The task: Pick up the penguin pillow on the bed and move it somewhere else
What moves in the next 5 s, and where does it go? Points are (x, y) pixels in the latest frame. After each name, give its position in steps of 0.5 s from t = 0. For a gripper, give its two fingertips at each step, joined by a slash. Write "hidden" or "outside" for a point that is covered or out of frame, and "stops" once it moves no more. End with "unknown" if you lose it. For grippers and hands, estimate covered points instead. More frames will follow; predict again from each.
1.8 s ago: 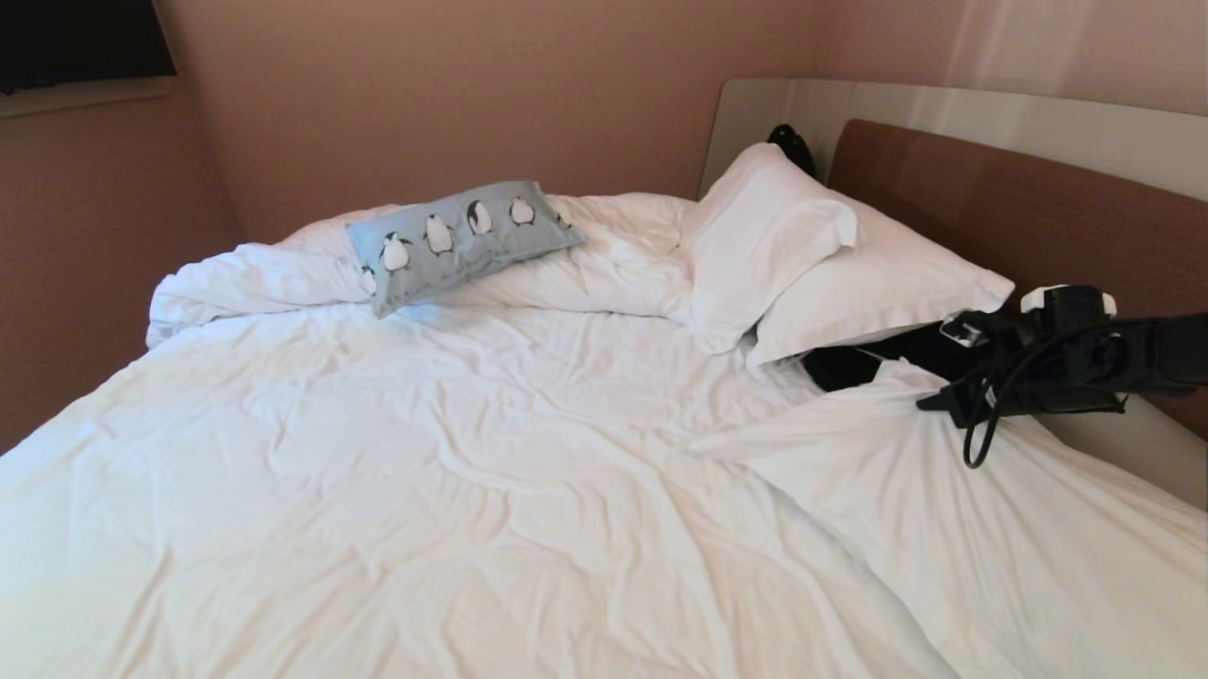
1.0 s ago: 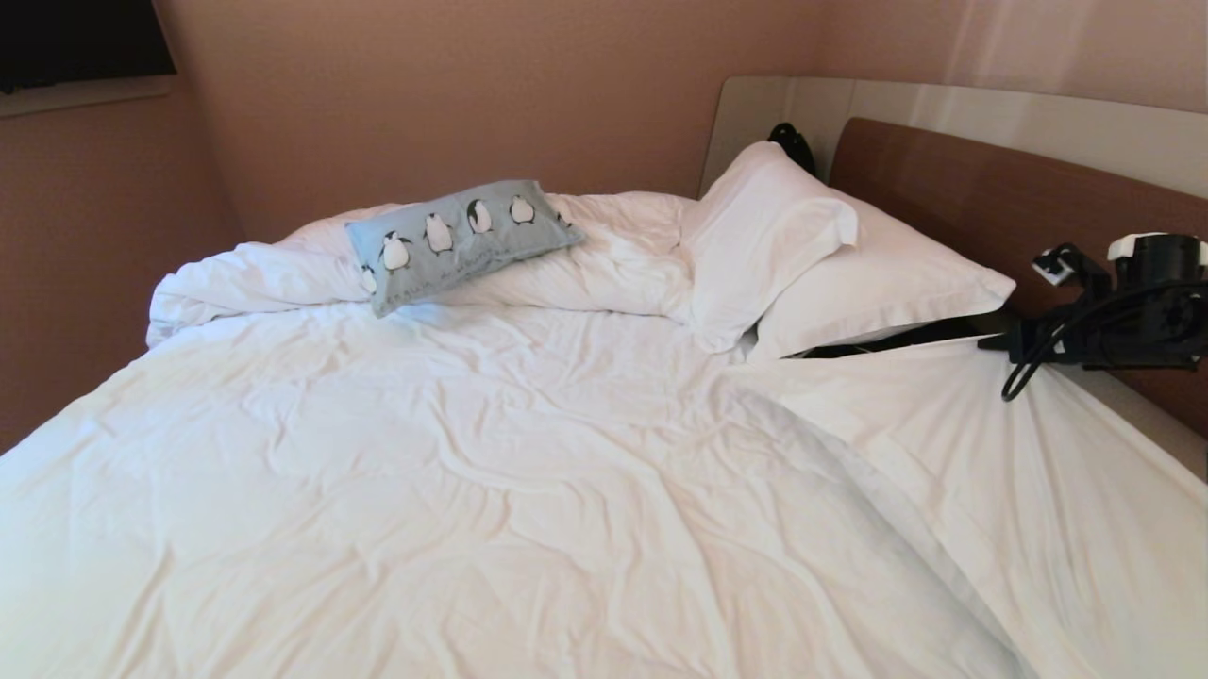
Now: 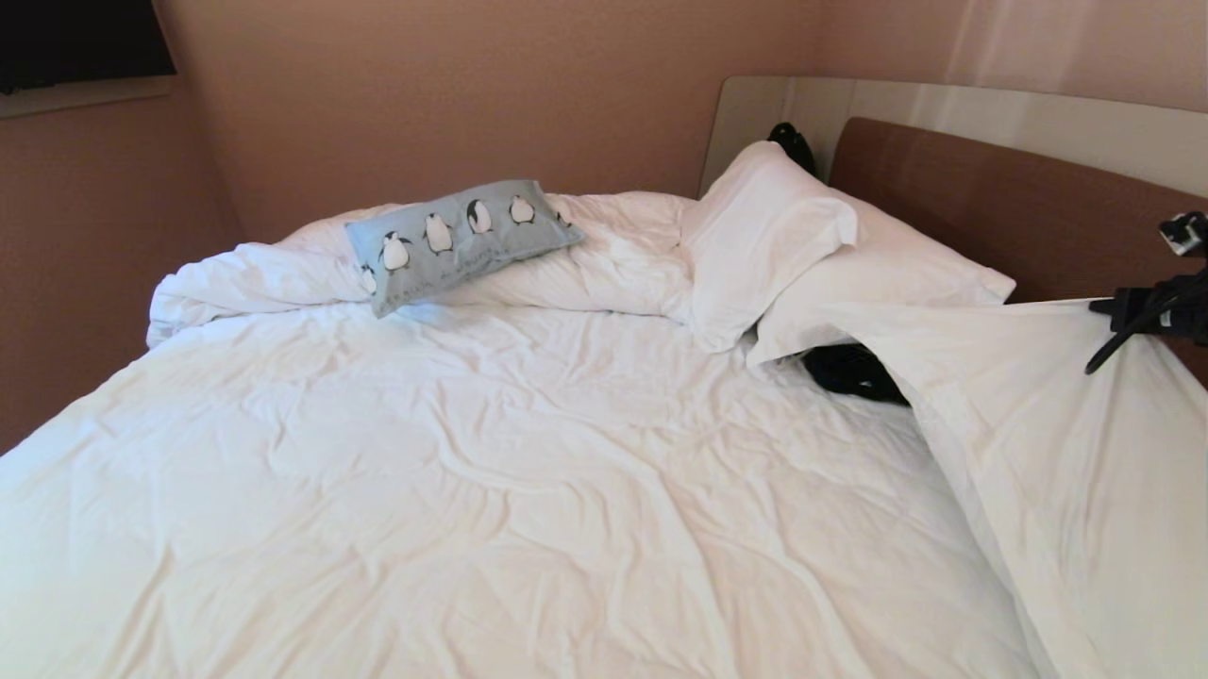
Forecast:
large white pillow: (1087, 488) (1085, 493) (1079, 501) (1055, 528) stops
robot's right gripper: (1093, 264)/(1094, 264) (1096, 266)/(1097, 266) (1085, 275)/(1097, 274) (1067, 275)/(1118, 271) (1087, 256)/(1120, 254) (1142, 234)/(1142, 234) outside outside outside (766, 474)/(766, 474) outside

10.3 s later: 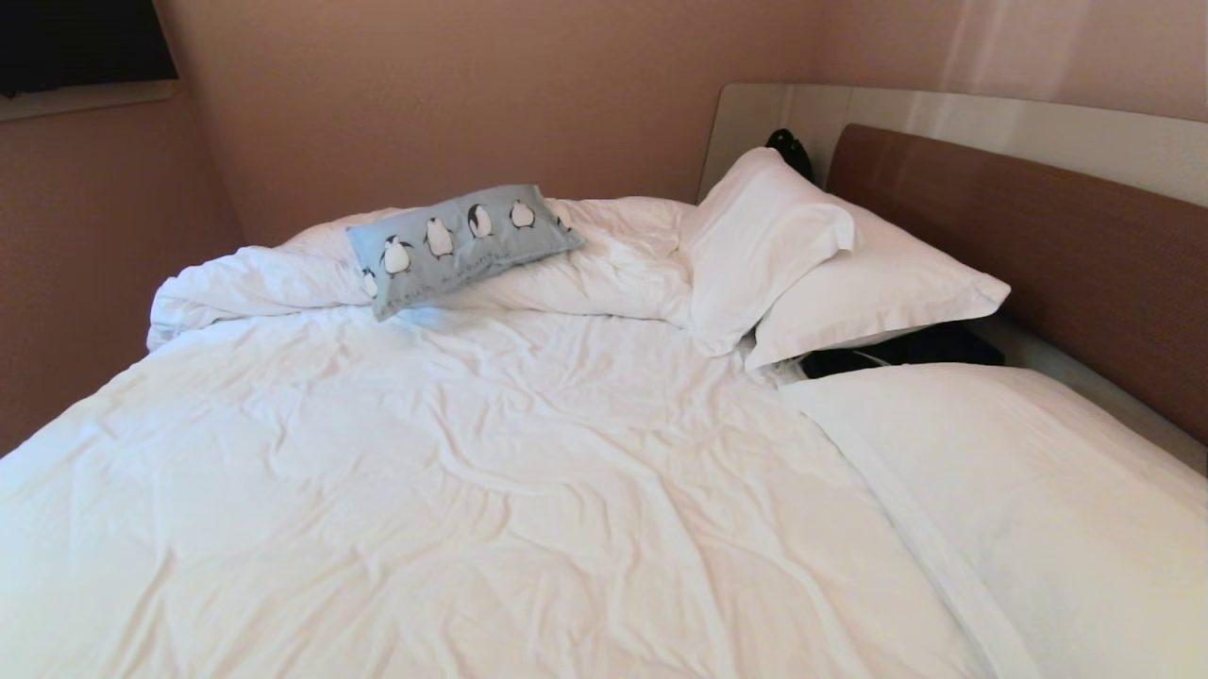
robot's right gripper: outside outside outside outside outside outside outside outside outside outside (1149, 434)/(1150, 434)

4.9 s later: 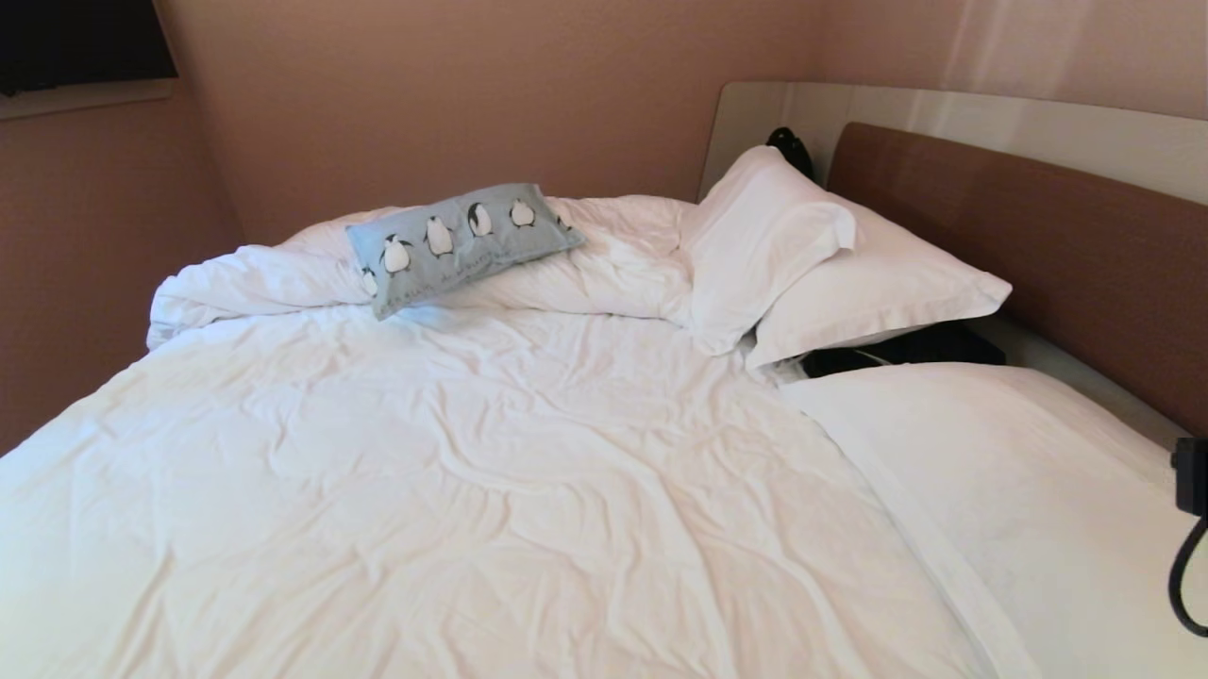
robot's right gripper: (1175, 433)/(1176, 433) (1102, 376)/(1102, 376) (1042, 365)/(1043, 365) (1018, 381)/(1019, 381) (1002, 386)/(1030, 387) (980, 396)/(1048, 395) (971, 421)/(1053, 413) (968, 448)/(1050, 440) (974, 474)/(1054, 466) (976, 479)/(1055, 472) (979, 485)/(1054, 478)

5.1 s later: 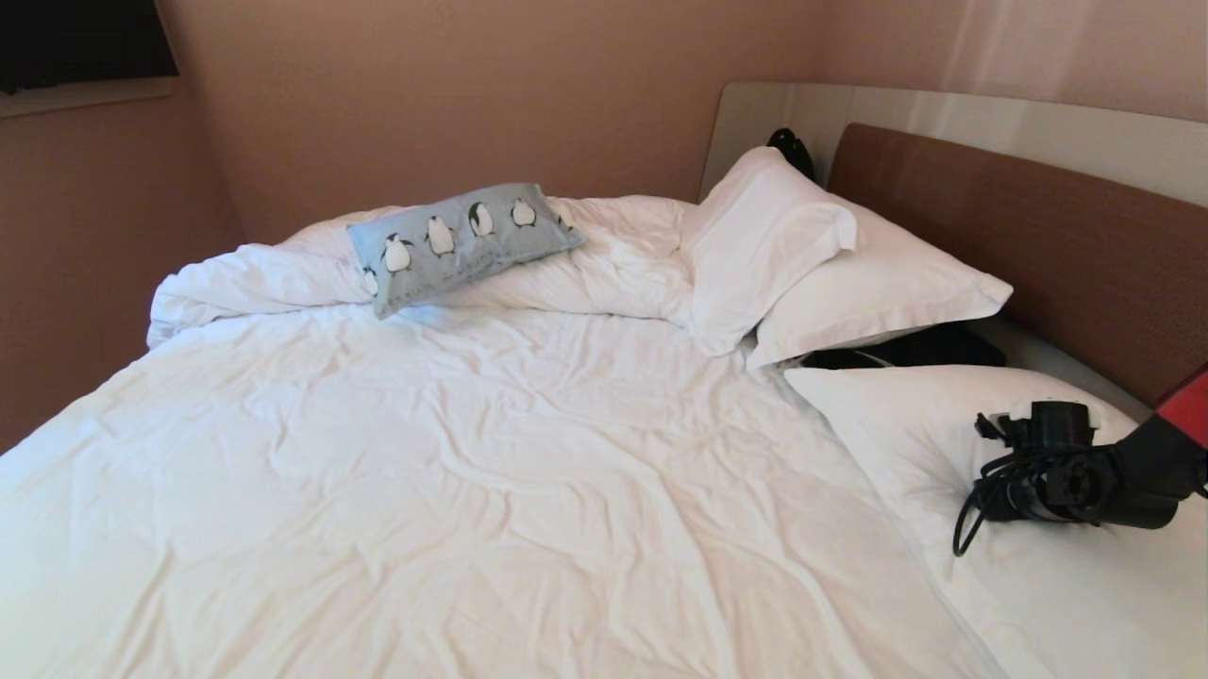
large white pillow: (1055, 534) (1056, 533) (1059, 532) (1062, 528) (1068, 521) (1061, 514) (1037, 511) (1027, 507) (1018, 494) (1008, 476) (992, 478)
robot's right gripper: (985, 485)/(1048, 479) (997, 479)/(1035, 476) (1014, 457)/(1028, 456) (1026, 433)/(1029, 433) (1031, 372)/(1031, 372) (1033, 324)/(1034, 324) (1024, 337)/(1024, 337) (1024, 337)/(1025, 337) (1037, 320)/(1038, 321) (1045, 306)/(1046, 306) (1041, 300)/(1042, 301)

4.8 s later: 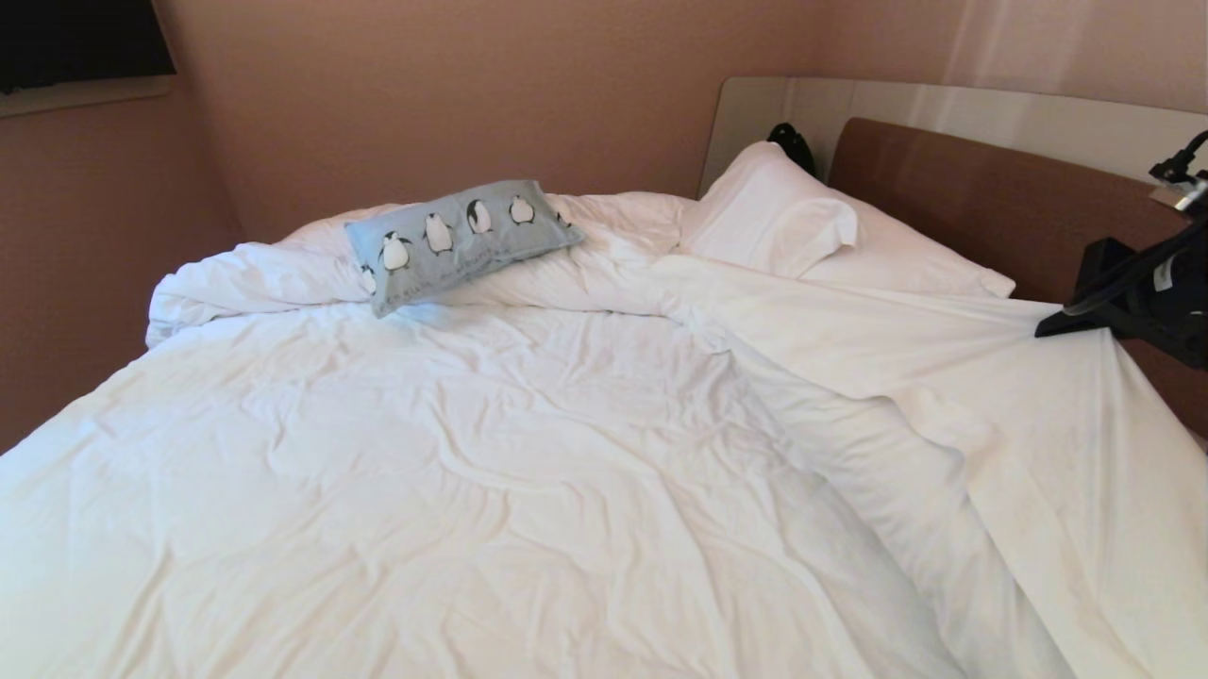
large white pillow: (1006, 471) (971, 487) (952, 499) (948, 502) (949, 502) (949, 502) (940, 503) (924, 512) (939, 510) stops
robot's right gripper: (1047, 302)/(1048, 303) (1006, 312)/(1007, 312) (974, 335)/(975, 335) stops

